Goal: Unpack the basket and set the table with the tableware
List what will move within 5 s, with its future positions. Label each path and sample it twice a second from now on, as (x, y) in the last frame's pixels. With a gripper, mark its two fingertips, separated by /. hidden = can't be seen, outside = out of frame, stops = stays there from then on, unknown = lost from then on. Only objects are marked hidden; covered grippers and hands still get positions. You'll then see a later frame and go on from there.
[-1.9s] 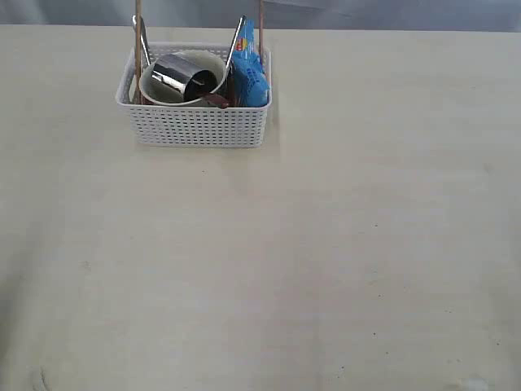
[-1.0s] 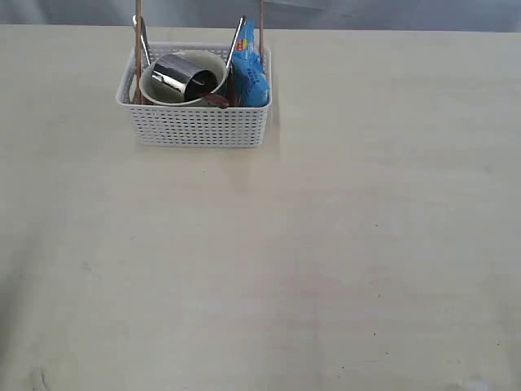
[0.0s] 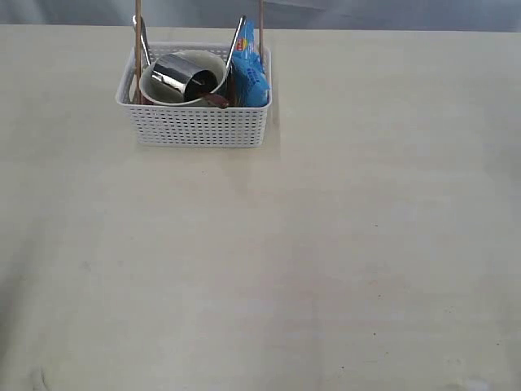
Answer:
dark red wooden spoon: (207, 96) (207, 96) (207, 96) (207, 96) hidden hidden hidden (200, 69) (199, 57) (215, 49) (242, 49)
robot's right gripper: outside (317, 7)/(334, 1) (199, 63)/(232, 43) (199, 103)/(230, 76) (203, 117)/(234, 91) (212, 113)/(229, 99) (219, 109)/(229, 101) (217, 84)/(228, 76) (219, 53)/(231, 45) (242, 46)/(255, 37) (314, 43)/(323, 26)

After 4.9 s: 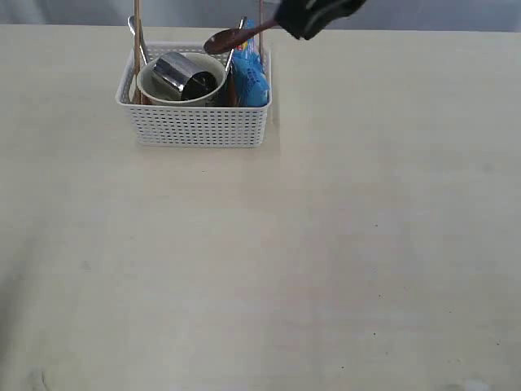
dark red wooden spoon: (243, 34) (241, 106) (245, 165) (267, 175) (290, 185) (303, 190) (278, 175) (254, 159) (311, 200) (369, 245) (354, 255)
robot's right gripper: (296, 32)/(307, 17) (362, 107)/(359, 87) (294, 149)/(287, 128) (313, 183)/(306, 163) (364, 174)/(355, 156) (342, 165)/(332, 151) (315, 107)/(308, 91) (263, 99)/(249, 84) (406, 185)/(386, 179) (395, 190)/(378, 186) (362, 188)/(347, 187)

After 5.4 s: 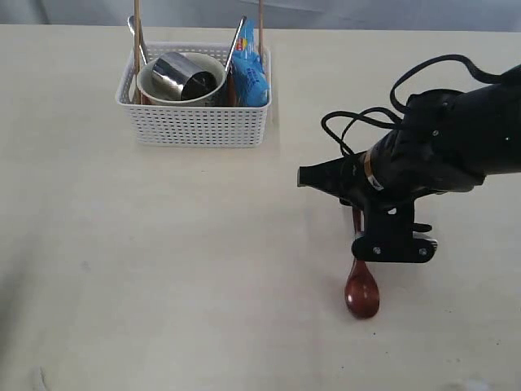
dark red wooden spoon: (360, 257) (350, 257) (344, 256) stops
robot's right gripper: (359, 194)/(345, 193) (352, 197)/(338, 196) (352, 199)/(320, 195) (307, 80)/(277, 59) outside outside outside outside (262, 17)/(281, 17) (261, 19)/(278, 19) (275, 18)/(286, 20)

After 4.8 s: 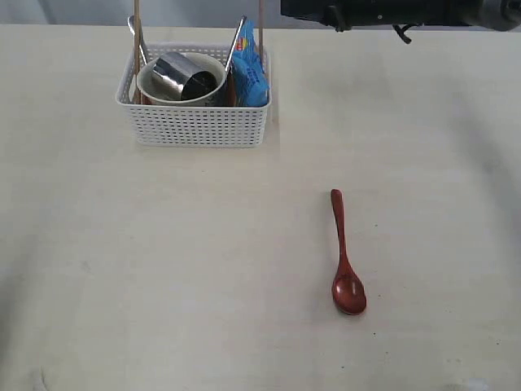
wooden chopstick: (138, 59) (138, 59) (138, 59) (138, 59) (138, 59) (138, 59) (134, 55) (124, 46) (128, 40) (179, 42) (218, 42)
robot's left gripper: outside outside outside outside outside (112, 3)/(148, 1) outside outside outside outside outside
robot's right gripper: (277, 10)/(290, 13) (275, 22)/(285, 24) (274, 22)/(285, 25) (274, 22)/(285, 25) (275, 22)/(286, 25) (277, 20)/(288, 24) (277, 20)/(288, 24) (277, 20)/(288, 23) (277, 8)/(288, 12) outside/(249, 2) outside

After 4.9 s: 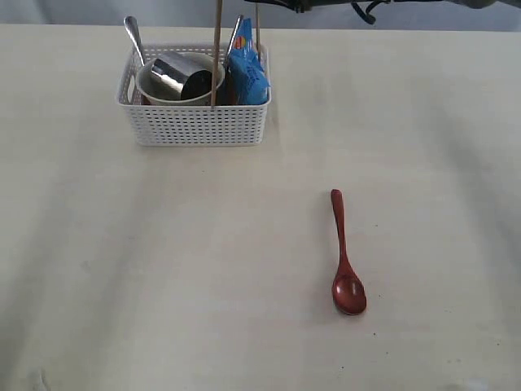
wooden chopstick: (217, 41) (224, 47) (232, 53) (241, 58) (250, 59) (262, 56) (295, 62) (342, 159) (373, 231) (373, 249) (363, 245)
robot's left gripper: outside outside outside outside outside outside outside outside outside/(179, 3) stops
robot's right gripper: outside outside outside outside outside outside outside (356, 90)/(361, 91) (353, 193)/(359, 194) (361, 195)/(367, 196) (351, 191)/(377, 195)

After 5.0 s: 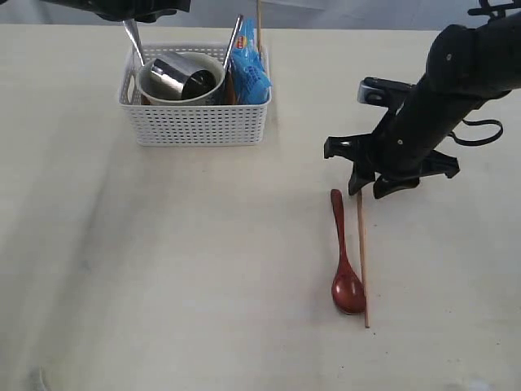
metal fork: (142, 60) (142, 60) (142, 60) (142, 60) (142, 60) (141, 60) (138, 50) (137, 36) (148, 42) (163, 66) (177, 93)
robot's left gripper: (158, 1)/(180, 5) outside/(180, 3) outside outside (115, 24)/(153, 12) (142, 26)/(143, 26) outside outside outside outside (177, 3)/(178, 3)
robot's right gripper: (351, 191)/(377, 195) (377, 105)/(405, 108) (390, 40)/(420, 41) (385, 52)/(413, 48) (385, 48)/(413, 44) (385, 48)/(413, 44) (385, 46)/(413, 42) (385, 45)/(413, 41) (361, 41)/(389, 34) (279, 36)/(310, 24) (185, 76)/(238, 55)

